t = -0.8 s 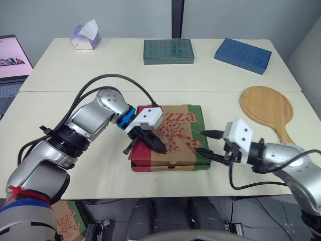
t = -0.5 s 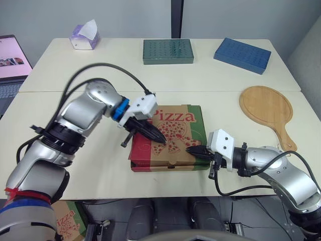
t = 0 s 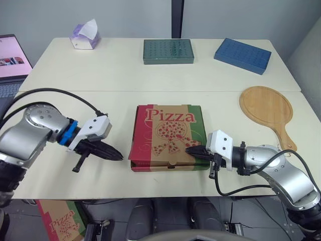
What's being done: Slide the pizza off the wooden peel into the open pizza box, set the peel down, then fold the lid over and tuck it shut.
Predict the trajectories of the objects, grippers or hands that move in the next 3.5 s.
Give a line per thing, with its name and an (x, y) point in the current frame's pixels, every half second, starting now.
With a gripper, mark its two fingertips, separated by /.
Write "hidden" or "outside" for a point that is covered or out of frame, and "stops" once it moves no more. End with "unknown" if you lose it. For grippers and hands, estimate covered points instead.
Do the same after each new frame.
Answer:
left gripper: (122, 160)/(123, 158) (132, 157)/(134, 155) (125, 148)/(126, 146) (142, 154)/(143, 152) (137, 144)/(138, 141) (130, 139)/(131, 136) (108, 139)/(108, 137) (83, 137)/(83, 135)
right gripper: (185, 151)/(186, 149) (186, 151)/(186, 149) (188, 152)/(188, 150) (188, 152)/(189, 150) (200, 148)/(200, 146) (211, 144)/(211, 142) (236, 139)/(237, 137) (265, 136)/(265, 134)

